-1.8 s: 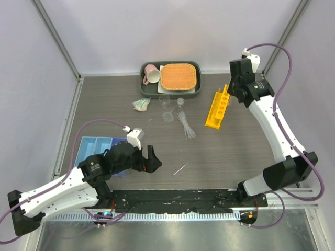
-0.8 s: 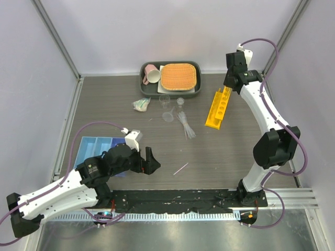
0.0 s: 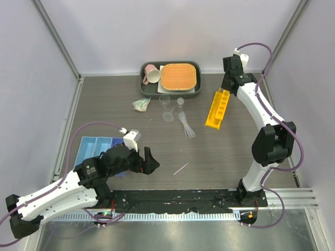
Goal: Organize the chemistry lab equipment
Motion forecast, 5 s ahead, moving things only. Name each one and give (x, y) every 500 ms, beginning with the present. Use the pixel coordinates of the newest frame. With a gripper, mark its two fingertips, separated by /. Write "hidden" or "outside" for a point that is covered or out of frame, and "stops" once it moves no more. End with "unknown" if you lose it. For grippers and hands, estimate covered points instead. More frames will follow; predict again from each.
glass test tube: (181, 169) (181, 169) (181, 169) (181, 169) (181, 169) (181, 169) hidden hidden hidden (177, 168) (178, 176)
robot's left gripper: (144, 159)/(159, 163) (144, 159)/(159, 164) (144, 159)/(159, 164) (144, 160)/(159, 164) (146, 160)/(162, 165) (155, 163)/(170, 170) (166, 162)/(181, 171) (172, 165)/(184, 172) (178, 168)/(181, 170) (174, 169)/(177, 171) (176, 177)/(177, 180)
robot's right gripper: (228, 86)/(231, 87) (226, 93)/(229, 94) (225, 96)/(228, 96) (225, 95)/(229, 96) (222, 97)/(233, 99) (215, 103)/(227, 105) (216, 117)/(229, 118) (216, 119)/(229, 120) (217, 123)/(229, 124) (211, 131)/(221, 131) (202, 151)/(209, 149)

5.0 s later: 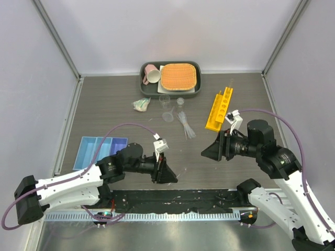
glass test tube: (178, 176) (181, 171) (181, 168) (179, 168) (177, 169) (180, 161) (184, 146) (200, 119) (204, 98) (206, 94) (212, 94)
robot's left gripper: (176, 177)/(177, 179) (180, 171)/(180, 173) (181, 169)/(180, 170) (179, 168)/(179, 170) (178, 169)/(177, 171) (176, 165)/(175, 173) (164, 156)/(173, 160) (155, 162)/(167, 164) (154, 166)/(166, 169) stops
robot's right gripper: (202, 153)/(208, 150) (194, 161)/(199, 160) (187, 163)/(191, 161) (182, 161)/(186, 160) (179, 163)/(181, 162) (178, 161)/(180, 160) (186, 142)/(189, 141) (200, 115)/(205, 115) (203, 91)/(208, 92) (205, 88)/(209, 89) (213, 87)/(217, 88)

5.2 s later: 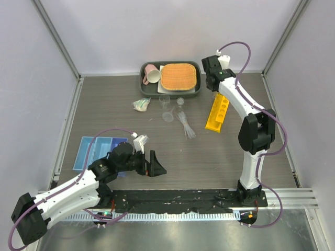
yellow test tube rack: (219, 110) (219, 110) (219, 110) (221, 112) (221, 112) (221, 112) (221, 112) (221, 112) (221, 112) (222, 112) (228, 113)
glass test tube: (215, 94) (215, 94) hidden hidden hidden hidden hidden hidden (229, 97) stops
robot's left gripper: (155, 168)/(166, 171) (155, 168)/(166, 171) (155, 169)/(166, 172) (155, 169)/(166, 173) (155, 170)/(167, 174) (155, 171)/(167, 174) (155, 171)/(167, 175) (155, 171)/(167, 175) (154, 172)/(166, 176) stops
robot's right gripper: (215, 87)/(219, 88) (217, 89)/(220, 90) (217, 93)/(221, 94) (217, 98)/(221, 99) (216, 103)/(222, 104) (216, 95)/(224, 97) (208, 103)/(218, 104) (206, 113)/(215, 114) (202, 120)/(210, 121) (204, 120)/(212, 121) (210, 119)/(218, 120)

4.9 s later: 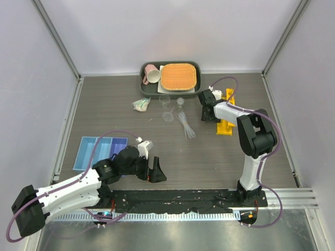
yellow test tube rack: (227, 112) (236, 113) (240, 112) (244, 111) (246, 109) stops
glass test tube: (231, 88) (234, 89) (237, 89) (239, 89) stops
glass test tube: (231, 97) hidden hidden hidden hidden (247, 94) stops
robot's left gripper: (154, 173)/(166, 178) (154, 175)/(166, 179) (153, 176)/(166, 182) (153, 177)/(165, 182) (153, 176)/(165, 182) (153, 170)/(167, 176) (148, 151)/(166, 156) (110, 139)/(130, 133) (97, 150)/(116, 141) (102, 155)/(118, 148) (106, 154)/(115, 151)
robot's right gripper: (209, 120)/(217, 121) (218, 117)/(226, 119) (224, 117)/(232, 119) (231, 116)/(239, 119) (232, 115)/(239, 119) (222, 113)/(231, 116) (209, 110)/(221, 112) (194, 119)/(207, 119) (191, 124)/(203, 123) (193, 128)/(205, 127) (193, 131)/(206, 129)

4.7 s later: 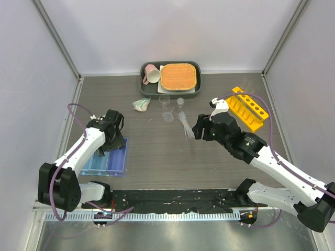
blue three-compartment tray: (101, 156) (104, 154) (107, 151) (113, 142) (122, 137) (130, 134) stops
robot's left gripper: (104, 155)/(119, 148) (108, 154)/(112, 153) (113, 146)/(114, 146) (117, 139)/(117, 139) (134, 134)/(134, 134) (139, 133)/(141, 134) (133, 132)/(146, 136) (125, 129)/(143, 131) (118, 142)/(136, 143) (113, 142)/(131, 143) (110, 140)/(129, 141)
robot's right gripper: (193, 129)/(206, 128) (193, 131)/(205, 129) (193, 132)/(205, 131) (194, 133)/(206, 132) (193, 131)/(205, 129) (192, 133)/(204, 130) (189, 125)/(203, 122) (183, 104)/(198, 103) (175, 97)/(190, 96) (175, 103)/(189, 102) (174, 110)/(187, 108)

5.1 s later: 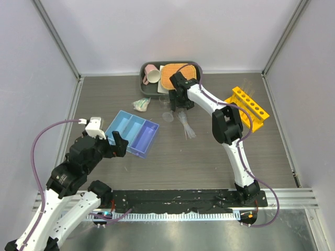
small glass flask: (180, 104) (180, 105) (179, 105) (174, 106) hidden hidden hidden hidden hidden hidden (142, 143)
robot's left gripper: (108, 140)/(127, 141) (109, 140)/(128, 141) (109, 140)/(128, 141) (109, 140)/(128, 141) (108, 139)/(127, 140) (97, 140)/(117, 137) (85, 145)/(105, 137) stops
robot's right gripper: (175, 111)/(187, 109) (177, 109)/(185, 108) (177, 109)/(185, 107) (168, 106)/(177, 102) (153, 127)/(161, 121) (144, 140)/(151, 133) (141, 146)/(147, 139) (141, 149)/(147, 142) (140, 149)/(146, 142) (140, 150)/(147, 141) (133, 140)/(142, 130)

